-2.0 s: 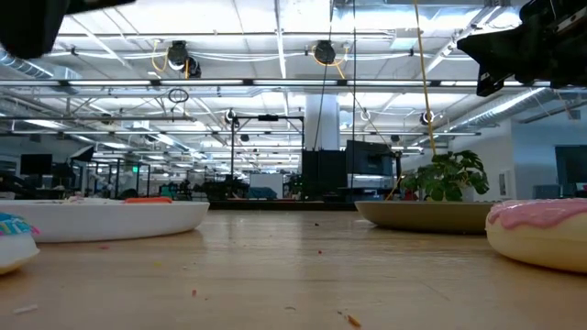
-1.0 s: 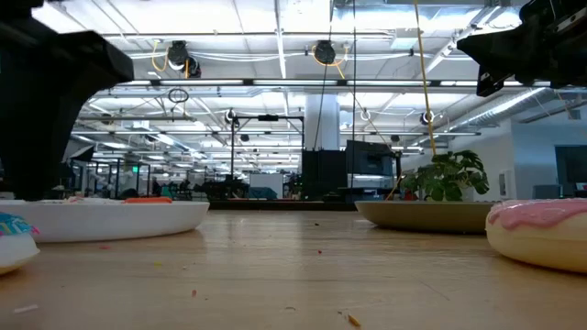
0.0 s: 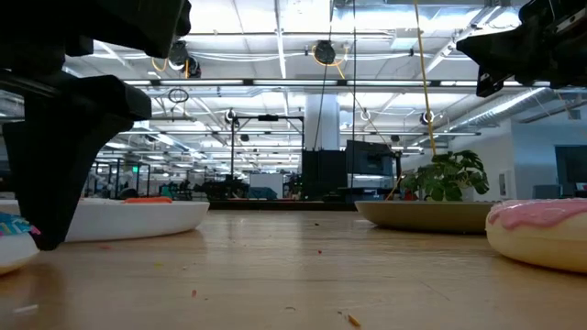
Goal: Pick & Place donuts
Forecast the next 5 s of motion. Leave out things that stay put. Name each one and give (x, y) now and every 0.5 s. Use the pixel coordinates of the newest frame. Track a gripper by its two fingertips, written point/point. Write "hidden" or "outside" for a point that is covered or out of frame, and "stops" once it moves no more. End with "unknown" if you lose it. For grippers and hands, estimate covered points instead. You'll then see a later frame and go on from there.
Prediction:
small white donut with blue sprinkled icing: (7, 244) (17, 222) (33, 128) (48, 33) hidden hidden (121, 107) (120, 161) (108, 171) (102, 187) (98, 198)
robot's left gripper: (31, 266)/outside outside (68, 151)/outside outside outside (92, 24)/outside (140, 130)/(126, 126) (128, 178)/(115, 178) (126, 175)/(115, 173) (124, 181)/(115, 181) (109, 203)/(99, 205)

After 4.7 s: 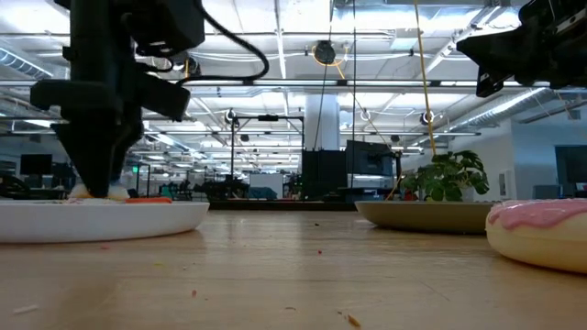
small white donut with blue sprinkled icing: (99, 193) (98, 201) (97, 207) stops
robot's left gripper: (110, 198)/(99, 200) (111, 202)/(100, 206) (111, 211)/(97, 219) (125, 191)/(111, 192) (145, 97)/(131, 87) outside outside (163, 38)/(163, 38) (160, 74)/(160, 74) (163, 76)/(162, 76) (163, 80)/(162, 80)
robot's right gripper: (464, 47)/(464, 47) (464, 47)/(464, 47) (464, 47)/(464, 47) (464, 47)/(464, 47) (464, 47)/(464, 47) (463, 50)/(463, 50) (463, 50)/(463, 50) (463, 53)/(463, 53) (468, 62)/(468, 62) (470, 6)/(470, 6) outside

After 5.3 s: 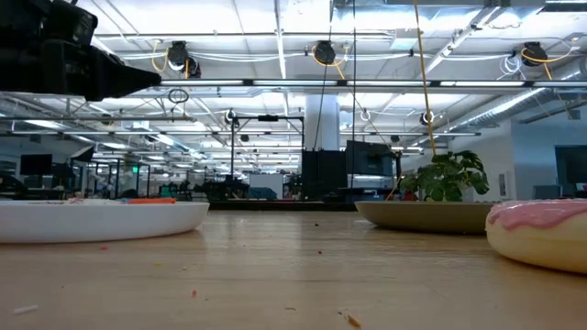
blue glazed donut: hidden hidden hidden hidden hidden hidden hidden (585, 106) (570, 41) (552, 3) (480, 37)
robot's right gripper: outside outside outside outside outside outside outside outside outside (563, 2)/(560, 6) (477, 44)/(476, 46)

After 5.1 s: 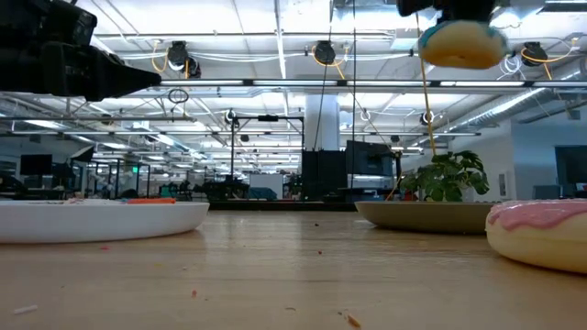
blue glazed donut: (463, 45) (427, 117) (408, 178) (415, 204) (419, 207) stops
olive plate: (442, 216) (442, 216) (442, 216) (452, 217) stops
robot's right gripper: (459, 53)/(459, 55) (424, 116)/(424, 117) (404, 177)/(403, 177) (417, 200)/(417, 200) (419, 189)/(414, 186) (440, 117)/(438, 118) (465, 104)/(464, 104) (437, 78)/(436, 78) (493, 67)/(493, 67) outside outside

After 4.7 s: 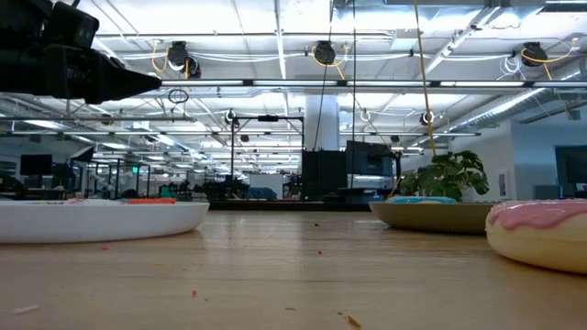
chocolate drizzled donut: hidden hidden hidden hidden hidden hidden hidden hidden (500, 138) (497, 162) (493, 195)
robot's right gripper: outside outside outside outside outside outside outside outside (495, 104)/(494, 104) (478, 166)/(477, 166) (472, 184)/(472, 184)

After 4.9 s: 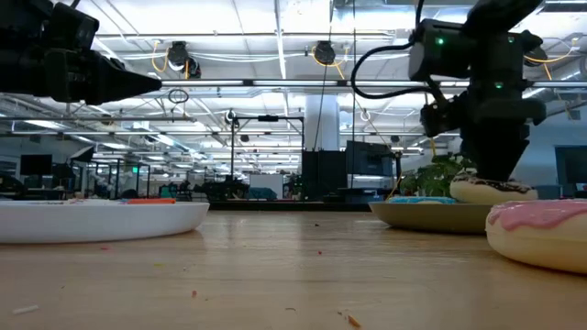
chocolate drizzled donut: (493, 192) (493, 204) stops
robot's right gripper: (477, 184)/(476, 184) (482, 203)/(482, 203) (483, 201)/(480, 201) (487, 185)/(482, 185) (461, 129)/(460, 132) (454, 100)/(454, 100) (429, 59)/(427, 61) (452, 77)/(452, 77) (487, 76)/(487, 76) (508, 72)/(508, 72) (572, 131)/(527, 143)

